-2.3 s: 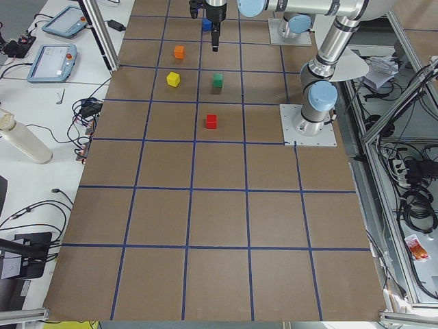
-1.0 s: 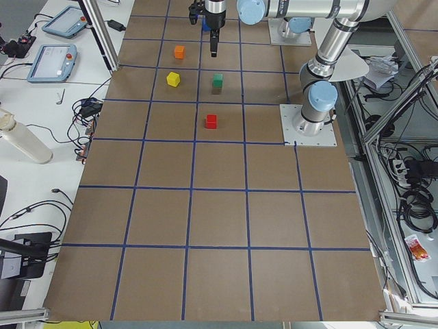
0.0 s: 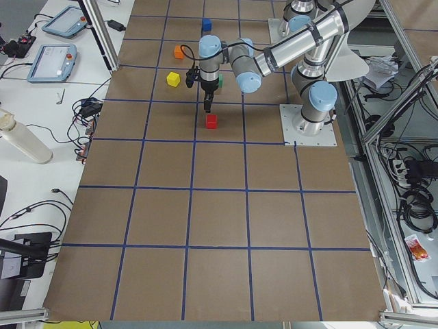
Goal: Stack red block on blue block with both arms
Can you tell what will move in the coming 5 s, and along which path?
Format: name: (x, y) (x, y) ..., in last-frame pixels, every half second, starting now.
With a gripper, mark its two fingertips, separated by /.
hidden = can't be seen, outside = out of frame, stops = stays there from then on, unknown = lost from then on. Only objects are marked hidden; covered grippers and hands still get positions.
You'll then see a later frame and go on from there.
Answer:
red block: (211, 121) (210, 122) (209, 123) (202, 109) (192, 83) (198, 72) (205, 60) (209, 55) stops
left gripper: (207, 113)/(208, 108) (208, 118)/(209, 113) (208, 123)/(209, 118) (202, 111)/(203, 105) (192, 86)/(193, 80) (198, 74)/(199, 69) (204, 62)/(205, 57) (208, 55)/(208, 50) (205, 55)/(205, 50) (199, 58)/(198, 53) (192, 61)/(192, 56)

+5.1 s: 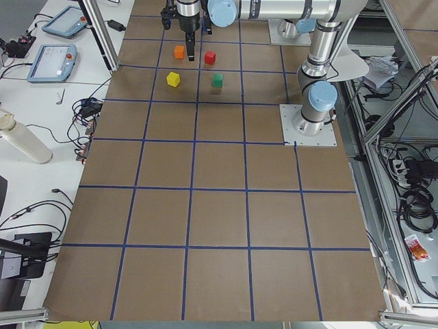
red block: (210, 58) (210, 58) (210, 55) (209, 52) (208, 41) (206, 20) stops
left gripper: (191, 61)/(191, 56) (195, 62)/(195, 57) (196, 62)/(196, 58) (196, 62)/(196, 58) (196, 63)/(196, 58) (196, 63)/(196, 58) (197, 63)/(197, 59) stops
right gripper: (209, 34)/(206, 30) (206, 52)/(204, 46) (206, 53)/(205, 48) (207, 53)/(206, 48) (207, 44)/(206, 39) (206, 23)/(206, 18) stops

